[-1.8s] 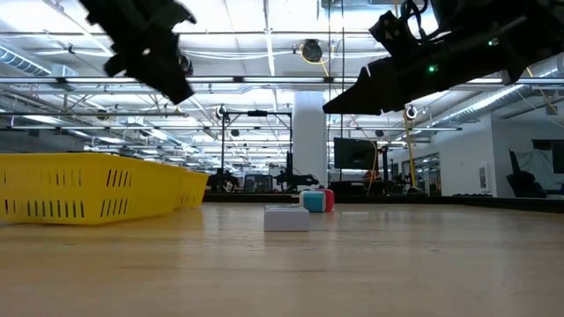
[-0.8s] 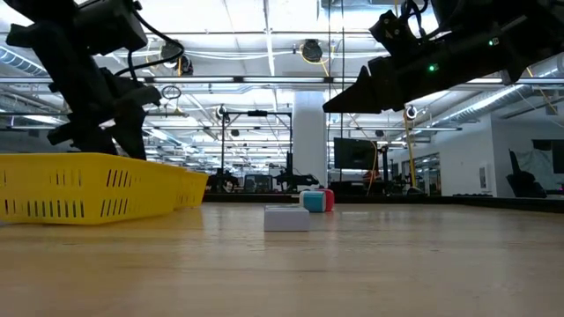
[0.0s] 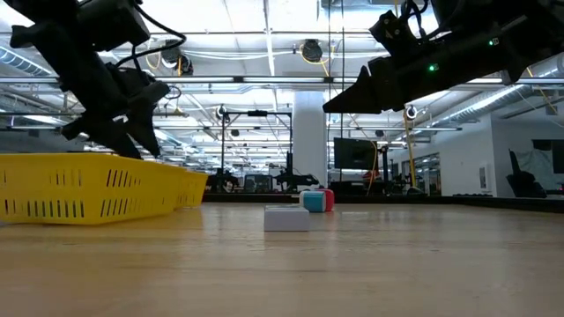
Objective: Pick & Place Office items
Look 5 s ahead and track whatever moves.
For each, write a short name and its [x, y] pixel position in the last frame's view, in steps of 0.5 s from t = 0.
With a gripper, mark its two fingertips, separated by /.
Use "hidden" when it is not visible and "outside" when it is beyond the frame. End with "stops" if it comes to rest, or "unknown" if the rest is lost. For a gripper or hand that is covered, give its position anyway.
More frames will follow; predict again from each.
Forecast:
small red box: [323, 200] [323, 200] [323, 200] [318, 199] [311, 198] [309, 198] [310, 198] [308, 191] [305, 181] [302, 172] [298, 100]
white bottle with teal label: [312, 201] [312, 201] [312, 201] [308, 201] [303, 201] [293, 201] stops
robot's left gripper: [143, 160]/[159, 155] [184, 119]/[197, 109] [195, 111]/[208, 99] [197, 121]/[210, 111] [198, 126]/[212, 116] [200, 124]/[214, 114] [202, 122]/[216, 111] [204, 122]/[216, 111] [203, 122]/[216, 111] [205, 121]/[218, 109] [246, 91]/[252, 76]
robot's right gripper: [326, 107]/[337, 105] [330, 129]/[337, 129] [315, 169]/[324, 167] [310, 198]/[318, 192] [321, 212]/[322, 208] [305, 191]/[309, 189] [301, 179]/[307, 175] [312, 180]/[320, 174] [306, 203]/[312, 198] [302, 176]/[305, 174] [296, 105]/[297, 107]

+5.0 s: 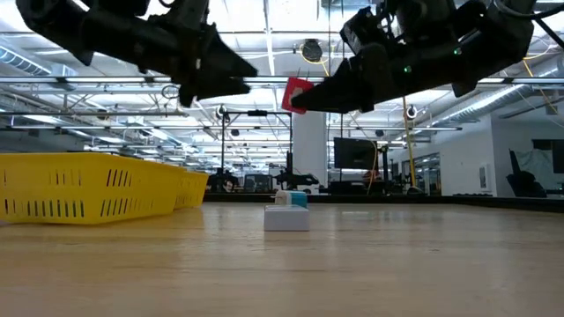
small red box: [298, 95] [297, 92] [296, 91] [283, 59] [221, 73] [182, 105] [173, 131] [172, 170] hidden hidden hidden
robot's left gripper: [250, 88]/[256, 74] [297, 81]/[304, 76] [305, 82]/[310, 77] [294, 55]/[300, 51] [227, 65]/[232, 60] [187, 99]/[192, 94] [179, 125]/[185, 122] [176, 160]/[184, 160] [185, 171]/[193, 171] stops

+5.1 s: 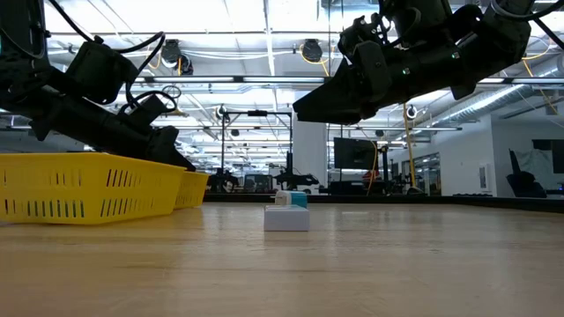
white bottle with teal label: [291, 201] [291, 201] [291, 201] [291, 201] [289, 201] [284, 201] [280, 202] [279, 202] [277, 203] [276, 171] [276, 140]
robot's left gripper: [187, 171]/[195, 171] [182, 170]/[199, 170] [189, 140]/[208, 128] [194, 122]/[209, 102] [192, 132]/[207, 112] [192, 131]/[208, 112] [192, 131]/[208, 112] [192, 132]/[208, 111] [191, 137]/[206, 117] [198, 144]/[208, 105] [241, 122]/[252, 71]
robot's right gripper: [296, 107]/[299, 116] [296, 108]/[299, 116] [303, 128]/[307, 131] [296, 163]/[301, 164] [290, 209]/[291, 206] [294, 207]/[288, 203] [286, 199]/[282, 191] [285, 197]/[283, 193] [284, 196]/[283, 192] [279, 131]/[276, 130] [283, 103]/[283, 98]

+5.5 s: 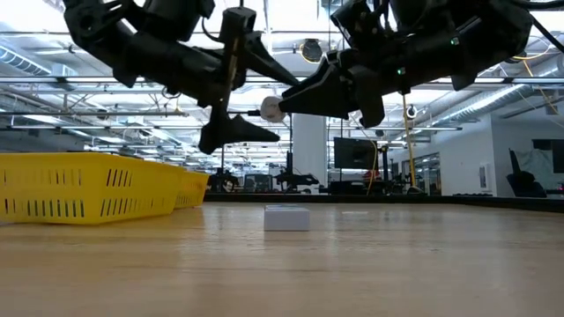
white bottle with teal label: [276, 109] [249, 105] [222, 100] [196, 96] hidden hidden hidden hidden hidden hidden hidden
flat white box: [286, 218] [286, 218] [286, 218] [286, 218] [286, 218] [286, 218] [286, 218] [286, 218] [286, 218] [283, 193] [277, 150]
robot's left gripper: [279, 138]/[297, 87] [288, 119]/[295, 96] [279, 107]/[284, 92] [212, 105]/[219, 97] [163, 160]/[172, 155] [155, 174]/[165, 169] [151, 176]/[169, 167] [174, 152]/[190, 134] [191, 131]/[203, 107] [194, 124]/[204, 99] [193, 124]/[205, 98]
robot's right gripper: [284, 105]/[284, 99] [284, 105]/[284, 99] [282, 102]/[284, 99] [286, 113]/[287, 115] [286, 109]/[287, 115] [286, 108]/[286, 114] [286, 108]/[286, 114] [290, 96]/[288, 105] [295, 195]/[290, 187] [297, 226]/[293, 217] [284, 183]/[281, 178]

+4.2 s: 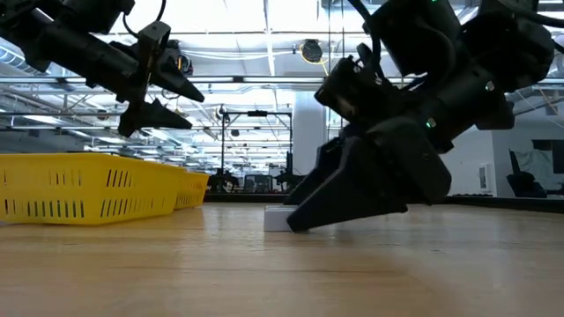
flat white box: [286, 218] [281, 176] [275, 133] [271, 100] [271, 100] [271, 99] [267, 97] [260, 64] [245, 26] [231, 29] [220, 51]
robot's left gripper: [194, 125]/[205, 100] [194, 124]/[205, 99] [194, 130]/[207, 102] [225, 118]/[233, 81] [265, 101]/[270, 59] [273, 100]/[278, 65] [276, 94]/[277, 87] [271, 55]/[272, 49] [249, 20]/[249, 14] [243, 22]/[242, 16] [242, 34]/[241, 29]
robot's right gripper: [295, 223]/[290, 207] [293, 223]/[291, 218] [273, 126]/[275, 123] [273, 106]/[281, 96] [274, 107]/[281, 97] [274, 109]/[282, 98] [274, 108]/[283, 99] [278, 112]/[290, 105] [314, 99]/[320, 98] [363, 87]/[363, 90] [383, 97]/[383, 97]

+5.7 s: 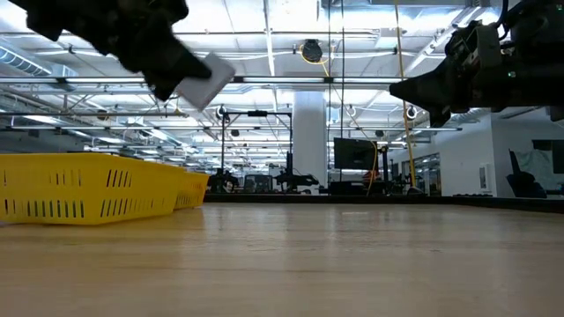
robot's left gripper: [215, 78]/[213, 74] [155, 114]/[154, 111] [144, 142]/[144, 134] [153, 101]/[148, 76] [129, 66]/[107, 53] [133, 74]/[115, 58] [144, 87]/[132, 76] stops

